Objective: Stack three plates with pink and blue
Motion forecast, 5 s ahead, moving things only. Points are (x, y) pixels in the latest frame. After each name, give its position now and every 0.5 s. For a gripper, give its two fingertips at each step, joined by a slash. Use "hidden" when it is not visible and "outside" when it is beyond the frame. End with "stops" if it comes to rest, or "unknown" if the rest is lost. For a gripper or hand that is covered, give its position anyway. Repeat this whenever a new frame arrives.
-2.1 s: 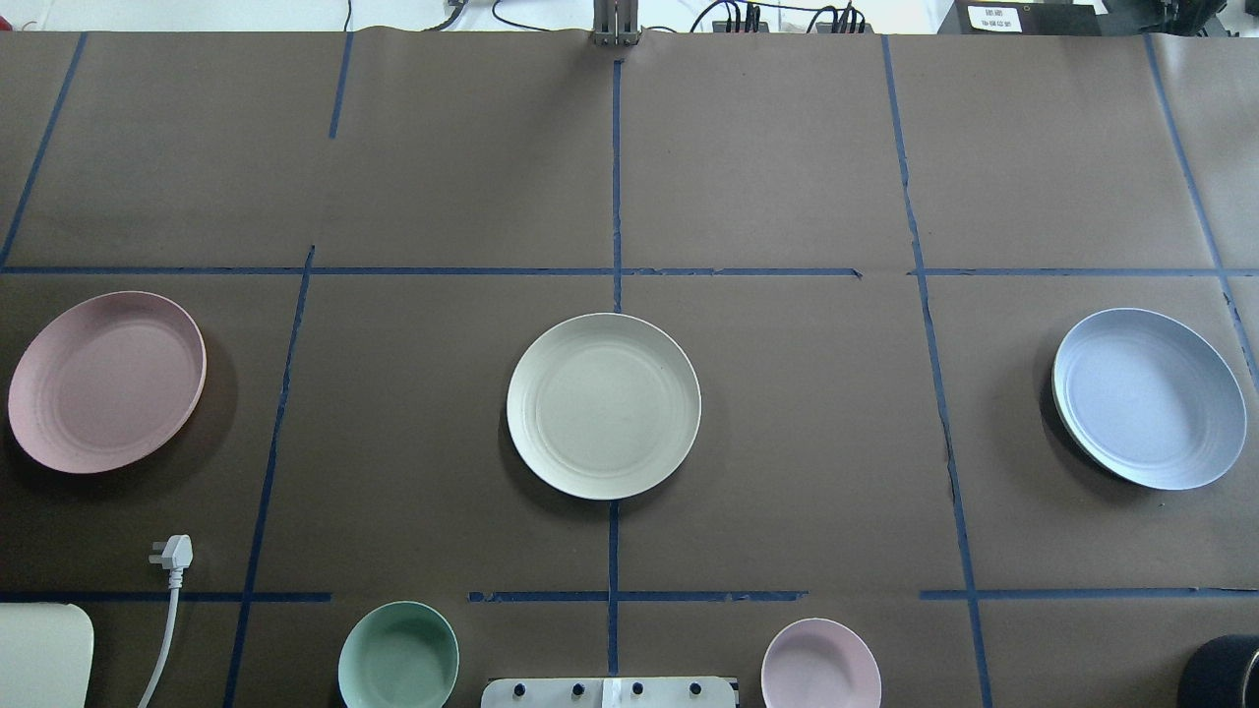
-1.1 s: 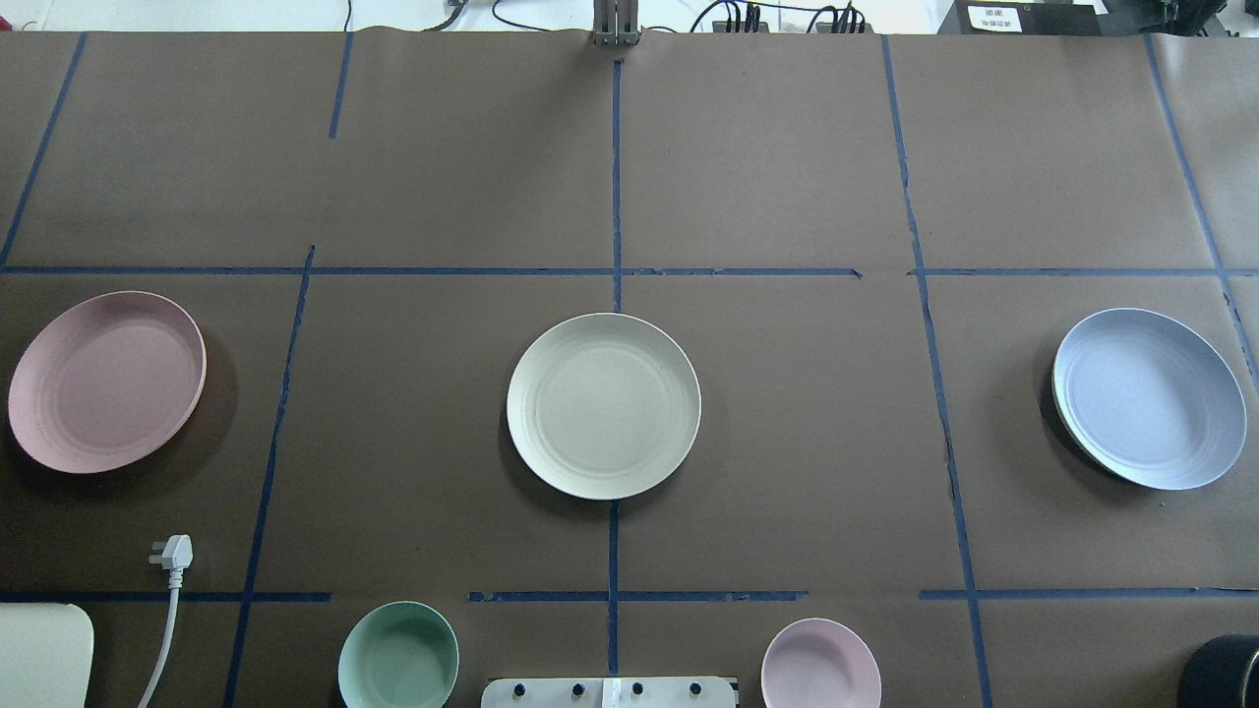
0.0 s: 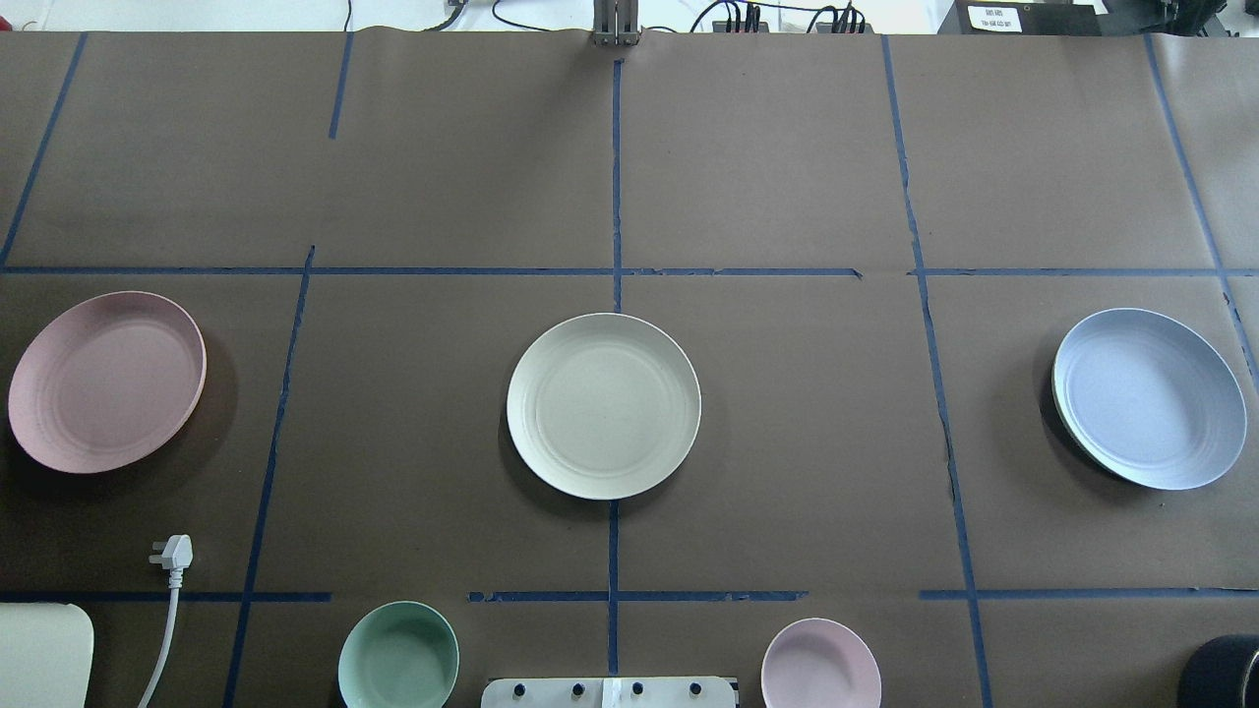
pink plate: (106, 382) (106, 382) (102, 388) (169, 362) (311, 302) (477, 307) (580, 379) (607, 414) stops
robot's left gripper: outside/(1, 370) outside/(34, 391) (6, 395)/(19, 395) (81, 377)/(85, 377) (224, 296)/(227, 295) (407, 315)/(410, 314) (493, 407)/(496, 406) (513, 424)/(517, 424) (490, 415)/(526, 409) (368, 335)/(437, 329) (138, 268)/(205, 278)

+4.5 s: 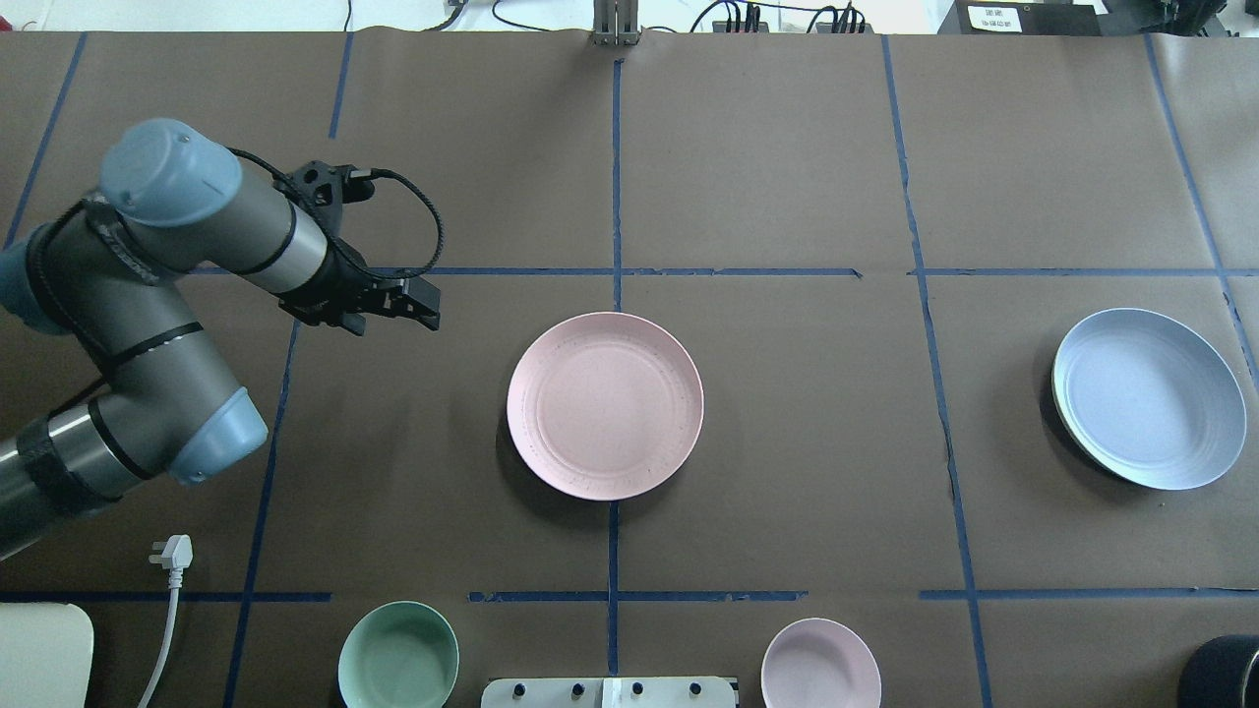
blue plate: (1149, 397) (1149, 397) (1149, 397) (1149, 397) (1149, 397) (1149, 397) (1148, 397) (1134, 399) (1013, 359) (883, 315) (700, 330)
robot's left gripper: (358, 330)/(427, 325) (120, 265)/(186, 276) outside outside outside outside outside outside stops
robot's right gripper: outside outside outside outside (1240, 385)/outside (1196, 396)/(1253, 399) (1184, 398)/(1221, 399) (1196, 400)/(1201, 400) (1144, 376)/(1147, 376) (978, 326)/(981, 328) (783, 337)/(786, 338)

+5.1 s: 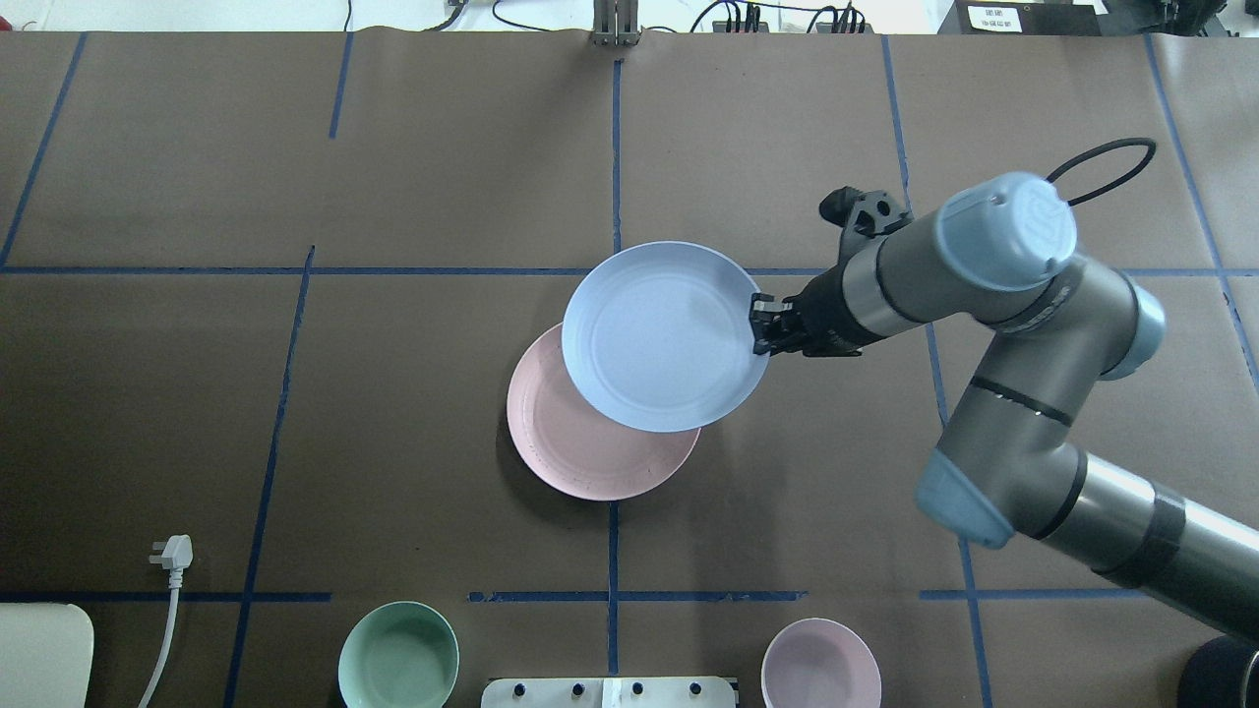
blue plate: (665, 336) (618, 390) (607, 402) stops
robot's right gripper: (755, 349)/(759, 350) (700, 403)/(704, 404) (692, 407)/(704, 410) (716, 349)/(784, 364) (925, 239)/(1000, 233) (1248, 256)/outside outside outside stops

